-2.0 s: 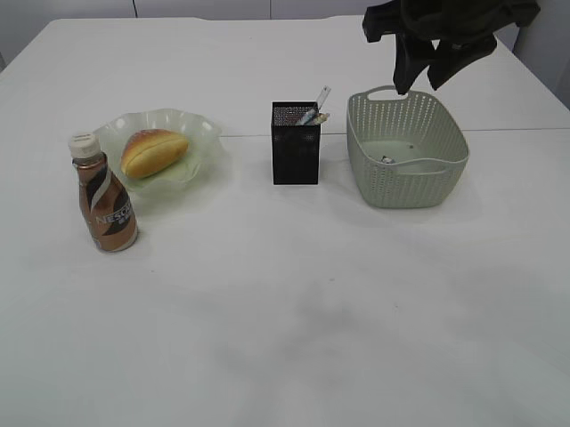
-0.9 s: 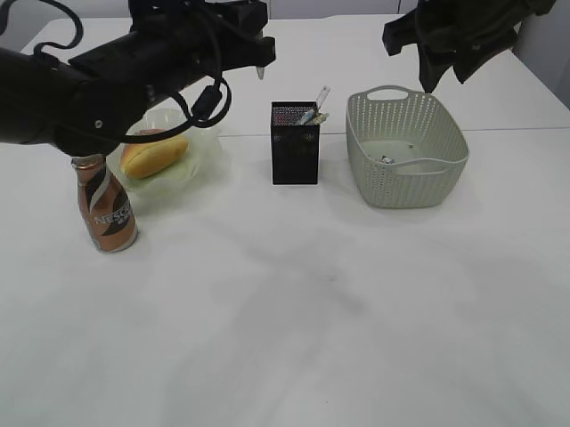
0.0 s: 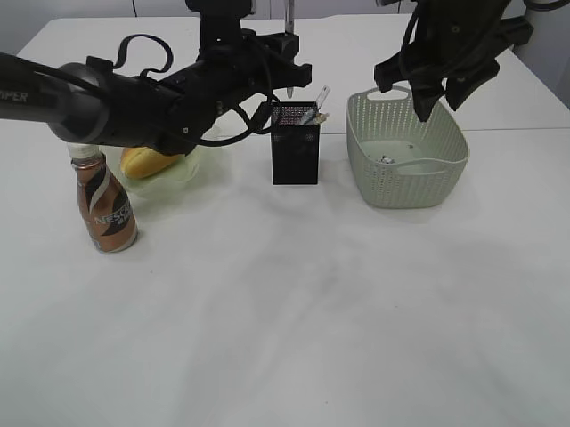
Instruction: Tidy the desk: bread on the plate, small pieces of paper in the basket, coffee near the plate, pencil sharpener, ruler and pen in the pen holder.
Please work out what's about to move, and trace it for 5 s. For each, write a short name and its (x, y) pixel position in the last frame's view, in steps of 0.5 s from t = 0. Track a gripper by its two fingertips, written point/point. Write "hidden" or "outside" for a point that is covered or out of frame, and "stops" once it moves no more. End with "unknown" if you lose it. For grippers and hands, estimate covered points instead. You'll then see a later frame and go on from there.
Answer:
white and grey pen: (289, 48) (289, 55) (289, 76) (279, 83) (279, 90) (282, 93) (285, 105) hidden (281, 133) stops
robot's left gripper: (291, 45)/(296, 45) (288, 57)/(292, 58) (292, 85)/(296, 86) (283, 90)/(288, 90) (281, 96)/(286, 96) (283, 99)/(289, 99) (284, 100)/(294, 101) (282, 90)/(302, 92) (265, 65)/(286, 68) (211, 64)/(236, 67) (172, 104)/(199, 109)
robot's right gripper: (421, 114)/(449, 104) (421, 114)/(449, 104) (421, 114)/(449, 104) (421, 114)/(449, 104) (421, 114)/(449, 104) (421, 114)/(449, 103) (420, 113)/(449, 103) (419, 112)/(447, 102) (412, 104)/(441, 97) (410, 102)/(439, 94) (406, 108)/(438, 101)

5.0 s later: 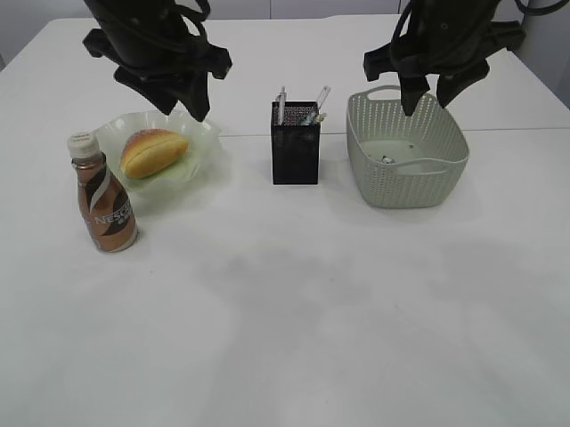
robot's left gripper: (176, 106)/(203, 112) (124, 53)/(160, 62) outside outside outside stops
robot's right gripper: (407, 108)/(439, 101) (403, 113)/(438, 105) (397, 126)/(436, 119) (400, 67)/(442, 60) outside (508, 85)/(563, 73) outside outside stops

